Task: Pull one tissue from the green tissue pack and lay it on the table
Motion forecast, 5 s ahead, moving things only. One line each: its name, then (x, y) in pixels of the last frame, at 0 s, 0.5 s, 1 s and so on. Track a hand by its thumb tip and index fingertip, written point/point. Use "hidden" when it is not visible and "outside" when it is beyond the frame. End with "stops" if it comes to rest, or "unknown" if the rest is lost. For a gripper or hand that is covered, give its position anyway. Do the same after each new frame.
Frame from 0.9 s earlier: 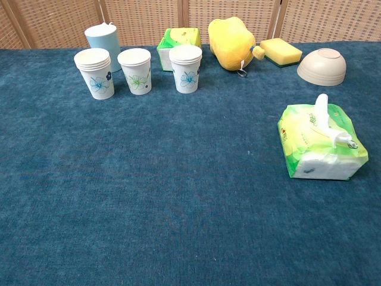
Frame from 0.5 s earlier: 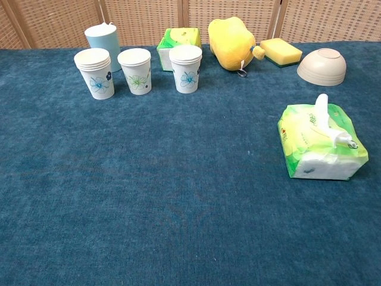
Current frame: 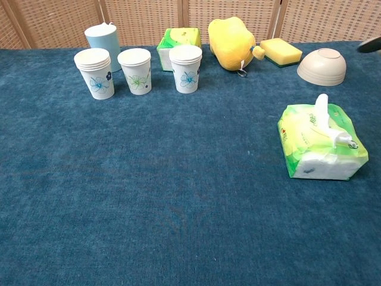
white tissue: (328, 122) (328, 122) (329, 122) (339, 115) (344, 99) (337, 44) (321, 24) (260, 55) (192, 118) (177, 143) (176, 156)
five-fingered robot hand: (380, 125)/(358, 49) (341, 154)/(292, 79) (333, 147)/(306, 112) (330, 130)/(335, 112) (331, 94)/(359, 89) (335, 57)/(369, 55) outside (245, 29)/(272, 26) (174, 107)/(192, 99) (191, 137)/(139, 77) (264, 86)/(217, 24)

